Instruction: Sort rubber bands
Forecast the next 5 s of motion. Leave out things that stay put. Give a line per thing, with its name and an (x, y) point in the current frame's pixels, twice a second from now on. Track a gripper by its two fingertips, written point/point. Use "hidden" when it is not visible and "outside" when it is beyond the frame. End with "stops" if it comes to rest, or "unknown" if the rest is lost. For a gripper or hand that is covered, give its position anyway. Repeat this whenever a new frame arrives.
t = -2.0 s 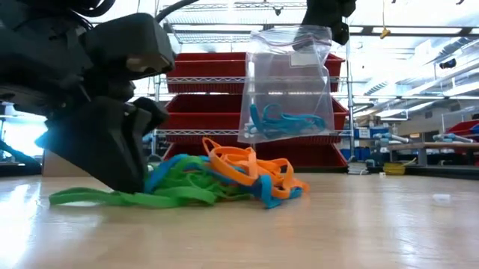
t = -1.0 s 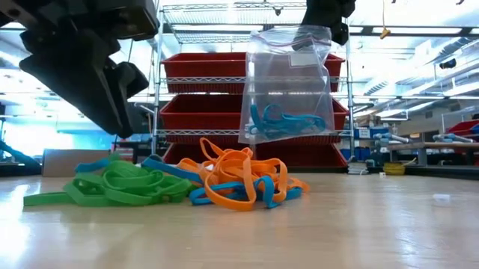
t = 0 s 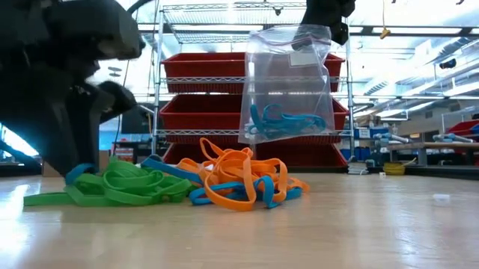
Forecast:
blue rubber band: (82, 175) (72, 180) (70, 182) (74, 183) (76, 183) (73, 181) (73, 181) (73, 184) (79, 184) (113, 164) (160, 110)
robot's left gripper: (89, 176)/(70, 177) (85, 182)/(66, 185) (86, 159)/(67, 160) (72, 191)/(57, 193) (54, 216)/(44, 219) (91, 137)/(91, 137) (73, 157)/(50, 151) (70, 192)/(41, 194) (86, 203)/(59, 209) (78, 191)/(78, 191) (147, 55)/(146, 55)

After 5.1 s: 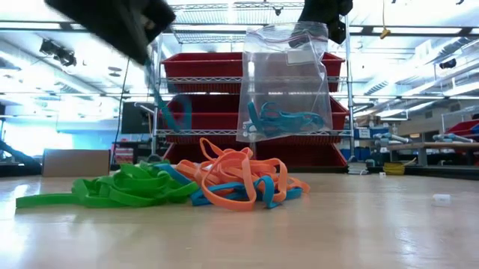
blue rubber band: (169, 99) (207, 71) (244, 45) (263, 39) (280, 44) (287, 99) (288, 106) stops
robot's left gripper: (142, 64)/(142, 64) (185, 53)/(185, 53) outside (253, 2)/(253, 2) (268, 6)/(267, 6) (273, 3)/outside (245, 16)/(238, 0) (169, 150)/(158, 150) (160, 162)/(154, 164) (158, 172)/(150, 174) (172, 179)/(170, 181)

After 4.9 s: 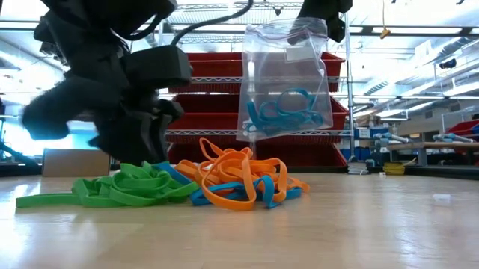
blue rubber band: hidden (180, 151) (245, 7) (265, 9) (283, 24) (279, 108) (280, 116) stops
robot's left gripper: (169, 183)/(164, 186) (190, 135)/(190, 135) outside outside (286, 21)/(286, 20) (285, 8)/(286, 0) (213, 62)/(204, 55) (160, 159)/(144, 158) (175, 168)/(162, 168) (170, 174)/(155, 172) (152, 185)/(137, 185)

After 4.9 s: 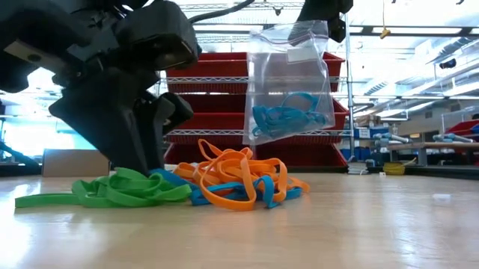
clear plastic zip bag: (288, 82) (288, 81) (288, 81) (289, 81) (289, 81) (289, 81) (289, 81) (289, 81) (281, 96) (270, 99) (258, 78)
blue rubber band: (293, 110) (293, 109) (293, 109) (293, 109) (293, 109) (293, 109) (293, 109) (293, 109) (289, 126) (280, 131) (265, 112)
blue rubber band: (279, 119) (279, 118) (279, 118) (280, 118) (280, 118) (280, 118) (280, 118) (280, 118) (276, 135) (266, 140) (251, 122)
blue rubber band: (173, 180) (190, 172) (197, 138) (194, 151) (197, 152) (200, 159) (199, 163) (194, 117) hidden hidden hidden
pile of green rubber bands: (120, 190) (121, 187) (125, 182) (126, 182) stops
robot's left gripper: (156, 182)/(140, 181) (172, 174)/(171, 174) (201, 108)/(201, 108) (173, 146)/(173, 146) (189, 152)/(188, 152) (200, 158)/(197, 158) (203, 177)/(200, 177) (197, 137)/(197, 137) outside outside outside
robot's right gripper: (291, 43)/(291, 43) (291, 43)/(291, 43) (291, 42)/(291, 42) (292, 41)/(292, 41) (292, 41)/(292, 41) (292, 41)/(292, 41) (292, 41)/(292, 41) (292, 41)/(292, 41) (289, 40)/(289, 40) (256, 63)/(256, 63) (249, 23)/(249, 23)

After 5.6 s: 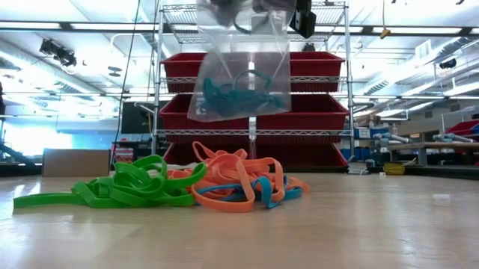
clear plastic zip bag: (242, 54) (254, 43) (265, 32) (270, 25) (271, 25) (275, 21) (285, 21) (301, 18) (316, 14) (325, 20) (325, 21)
blue rubber band: (246, 89) (256, 79) (266, 68) (270, 60) (274, 58) (279, 48) (289, 51) (301, 52) (315, 47) (325, 51) (325, 51)
blue rubber band: (232, 101) (244, 88) (257, 76) (262, 67) (265, 67) (267, 60) (277, 58) (293, 57) (308, 52) (317, 57) (317, 57)
blue rubber band: (251, 15) (257, 24) (263, 34) (265, 33) (270, 33) (275, 21) (287, 26) (301, 41) (315, 43) (325, 46) (325, 46)
blue rubber band: (219, 194) (219, 194) (219, 194) (219, 194) (219, 195) (219, 190) (223, 175) (217, 166) (215, 167) (210, 174) (210, 174)
orange rubber band: (224, 188) (224, 188) (224, 188) (224, 188) (222, 188) (209, 185) (204, 178) (207, 182) stops
pile of green rubber bands: (127, 185) (127, 185) (127, 185) (126, 185) (125, 185) (117, 189) stops
robot's left gripper: outside outside outside (233, 166)/(229, 165) (232, 182)/(231, 181) (212, 203)/(212, 206) (225, 169)/(225, 169) (225, 161)/(225, 162) (226, 155)/(226, 155) (205, 143)/(205, 145) (217, 153)/(216, 156)
robot's right gripper: (256, 6)/(256, 6) (263, 15)/(263, 15) (275, 8)/(275, 8) outside outside outside outside outside outside outside outside

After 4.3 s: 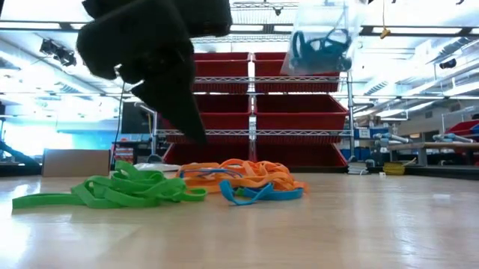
clear plastic zip bag: (325, 19) (325, 20) (327, 21) (337, 21) (335, 24) (333, 28) (326, 30) (319, 30) (322, 40) (324, 43) (320, 42)
blue rubber band: (325, 51) (325, 51) (327, 51) (334, 52) (333, 55) (331, 59) (323, 61) (317, 61) (317, 73) stops
blue rubber band: (317, 57) (317, 57) (319, 57) (326, 58) (326, 60) (324, 63) (316, 65) (309, 66) (310, 79) (313, 83) (310, 80)
blue rubber band: (325, 46) (325, 46) (327, 45) (334, 47) (334, 51) (332, 55) (323, 57) (317, 55) (318, 70) (322, 74) (320, 71)
blue rubber band: (210, 174) (210, 174) (210, 174) (210, 177) (210, 175) (211, 155) (214, 84) (211, 37) (201, 124) (203, 149) (215, 121)
orange rubber band: (208, 184) (208, 184) (208, 184) (208, 185) (208, 185) (209, 168) (214, 107) (219, 67) (216, 144) (213, 167) (224, 142)
robot's left gripper: (205, 143)/(205, 144) (214, 148)/(213, 151) (216, 161)/(213, 162) (212, 187)/(209, 191) (224, 185)/(223, 187) (214, 185)/(214, 186) (220, 123)/(220, 123) (222, 48)/(222, 48) (205, 145)/(205, 145) (214, 173)/(214, 173) (247, 97)/(247, 96)

